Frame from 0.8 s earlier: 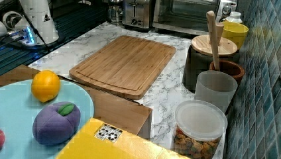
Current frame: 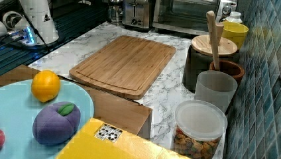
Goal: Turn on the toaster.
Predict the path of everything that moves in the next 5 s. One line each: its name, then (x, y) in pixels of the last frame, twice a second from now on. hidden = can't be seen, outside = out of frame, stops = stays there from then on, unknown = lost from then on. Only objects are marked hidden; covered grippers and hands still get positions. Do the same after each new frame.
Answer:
toaster lever: (134, 4) (134, 4) (134, 4) (134, 4) (134, 4) (134, 4) (134, 4) (134, 4) (134, 9) (134, 14) (133, 16)

